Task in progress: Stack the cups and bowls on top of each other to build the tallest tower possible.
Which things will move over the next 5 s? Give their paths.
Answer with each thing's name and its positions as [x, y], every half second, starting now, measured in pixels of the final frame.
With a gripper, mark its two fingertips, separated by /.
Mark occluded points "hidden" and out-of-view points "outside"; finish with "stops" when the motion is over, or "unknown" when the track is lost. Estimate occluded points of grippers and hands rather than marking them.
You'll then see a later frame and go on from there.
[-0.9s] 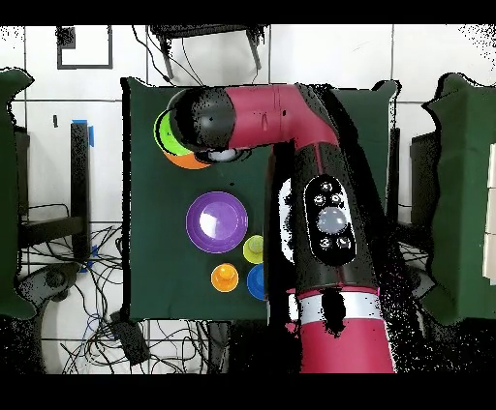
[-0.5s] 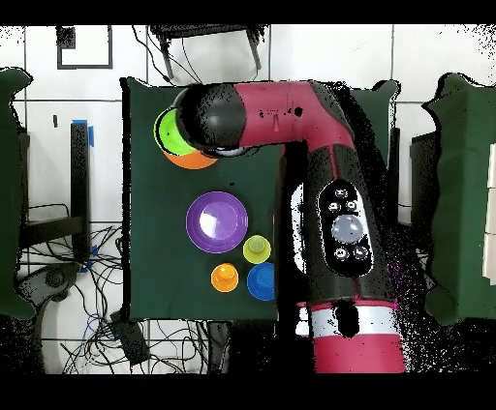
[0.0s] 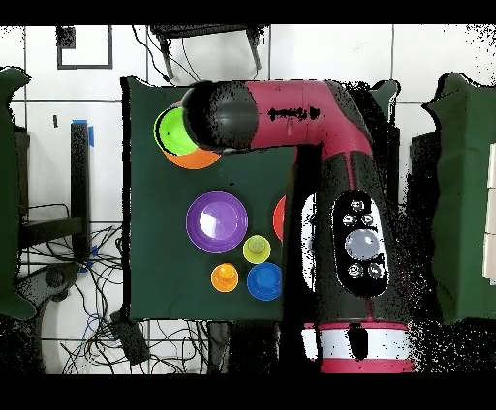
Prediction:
gripper: [234, 109]/[254, 107] [249, 110]/[267, 109] [265, 133]/[282, 133] [281, 154]/[296, 155] [291, 165]/[306, 167] [289, 167]/[304, 171] [285, 178]/[299, 183] [286, 195]/[300, 200] [288, 198]/[301, 204] [284, 200]/[298, 205] [282, 201]/[296, 206]

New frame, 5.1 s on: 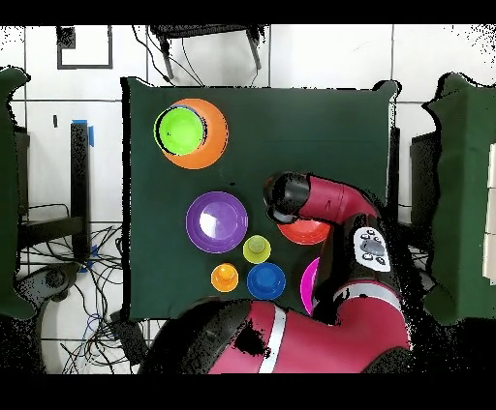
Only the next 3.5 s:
red bowl: [305, 214] [304, 214] [300, 212] [294, 205] stops
gripper: [282, 201]/[296, 206] [281, 200]/[295, 204] [277, 196]/[291, 202] [268, 194]/[281, 199] [262, 190]/[276, 195] [263, 191]/[277, 195] [263, 190]/[277, 195] [261, 187]/[274, 191]

